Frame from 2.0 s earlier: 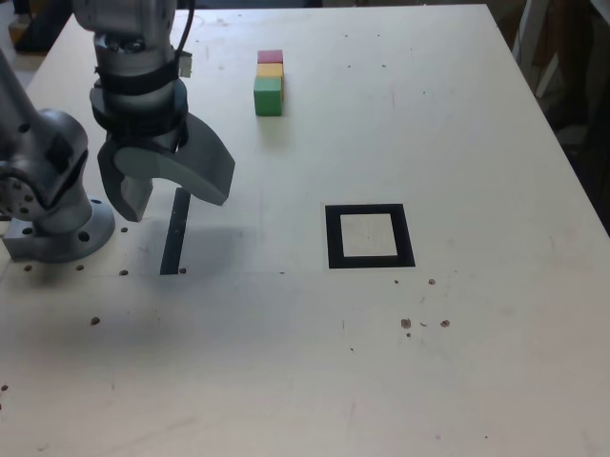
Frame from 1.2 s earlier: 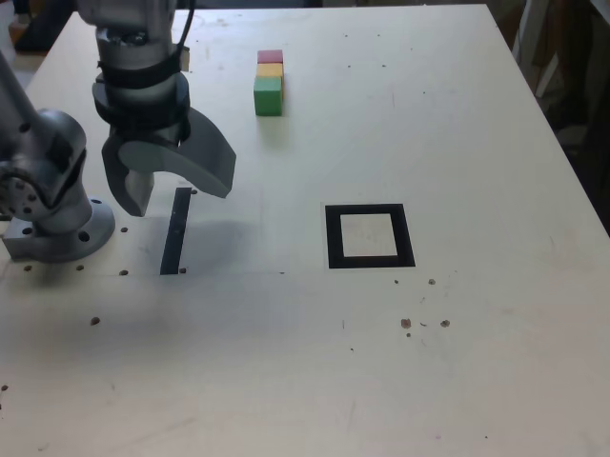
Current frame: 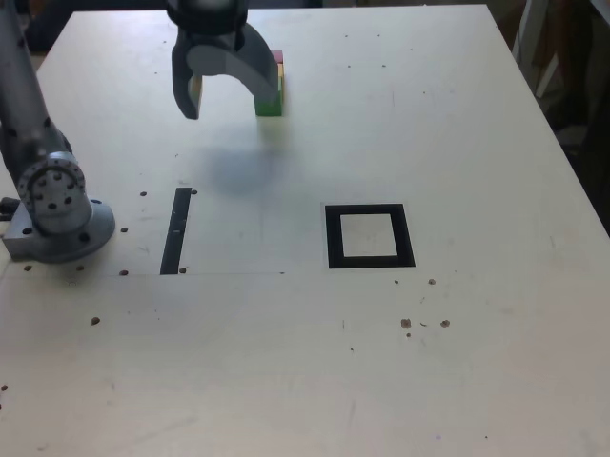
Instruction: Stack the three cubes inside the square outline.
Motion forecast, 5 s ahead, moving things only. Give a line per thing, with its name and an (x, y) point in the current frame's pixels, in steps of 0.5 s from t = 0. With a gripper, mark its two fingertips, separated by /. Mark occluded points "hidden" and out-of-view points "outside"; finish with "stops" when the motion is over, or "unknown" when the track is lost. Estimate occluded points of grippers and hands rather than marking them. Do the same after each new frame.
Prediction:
red cube: (271, 70) (271, 70) (271, 70) (271, 70) (271, 70) (265, 70) (261, 71) (282, 70) (308, 69) (324, 119) (336, 175)
gripper: (274, 119)/(200, 110) (283, 73)/(217, 68) (292, 59)/(233, 54) (300, 64)/(246, 59) (294, 71)/(250, 67) (276, 70)/(252, 68) (275, 69)/(252, 67) (293, 40)/(267, 38) (333, 57)/(304, 53) (340, 124)/(307, 120) (358, 175)/(324, 172)

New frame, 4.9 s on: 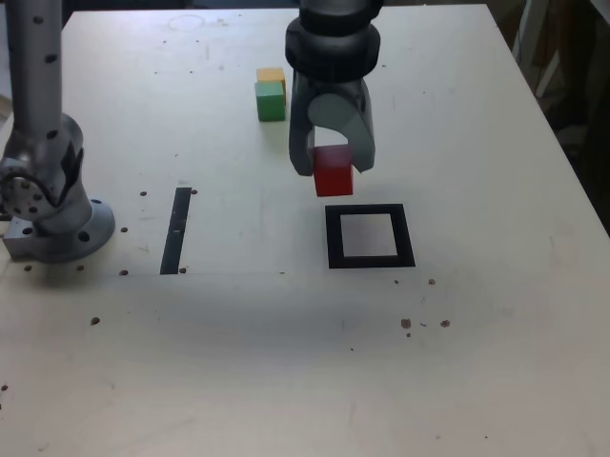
red cube: (334, 170) (346, 192) (358, 212) (366, 221) (368, 224) stops
gripper: (354, 168)/(320, 166) (369, 194)/(336, 192) (377, 210)/(344, 206) (427, 221)/(349, 213) (415, 202)/(334, 193) (355, 110)/(281, 100) (308, 69)/(241, 62) (305, 76)/(248, 69) (281, 86)/(258, 83) stops

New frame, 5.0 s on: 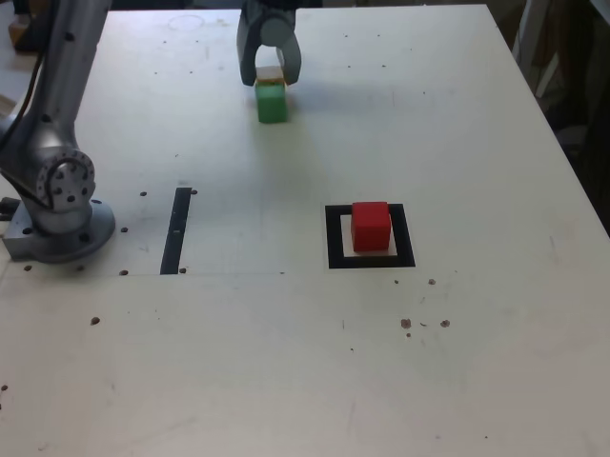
yellow cube: (271, 86) (312, 59) (346, 113) (355, 161) (363, 182) (371, 197) (376, 201) stops
gripper: (280, 83)/(260, 80) (325, 56)/(302, 53) (363, 111)/(336, 105) (367, 162)/(339, 155) (383, 186)/(355, 180) (393, 196)/(358, 187) (434, 208)/(353, 187) (378, 148)/(301, 130) (316, 104)/(247, 91) (299, 125)/(241, 113) (269, 118)/(249, 114)

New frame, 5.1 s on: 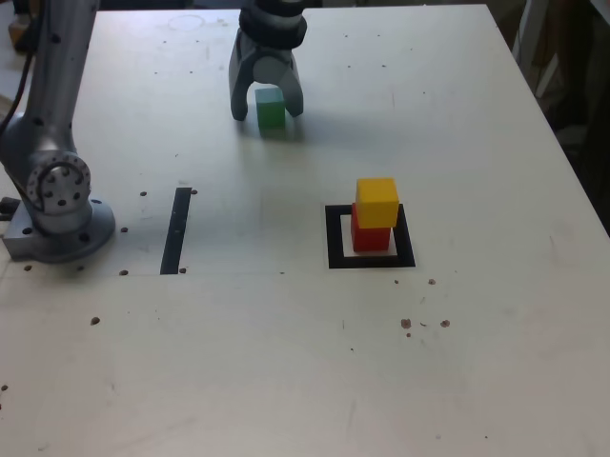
green cube: (270, 109) (273, 99) (280, 88) (342, 101) (374, 142) (376, 160) (381, 171) stops
gripper: (268, 118)/(249, 114) (267, 118)/(248, 114) (292, 100)/(270, 94) (359, 114)/(332, 109) (388, 161)/(360, 154) (386, 176)/(359, 168) (436, 194)/(359, 171) (442, 190)/(357, 165) (363, 126)/(272, 105) (262, 159)/(175, 142) (214, 215)/(131, 197)

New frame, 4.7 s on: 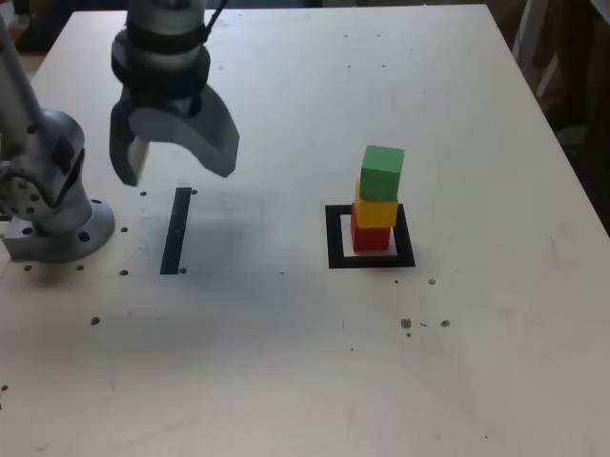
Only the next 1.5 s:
gripper: (228, 186)/(142, 166) (211, 230)/(128, 212) (209, 235)/(126, 218) (215, 231)/(132, 213)

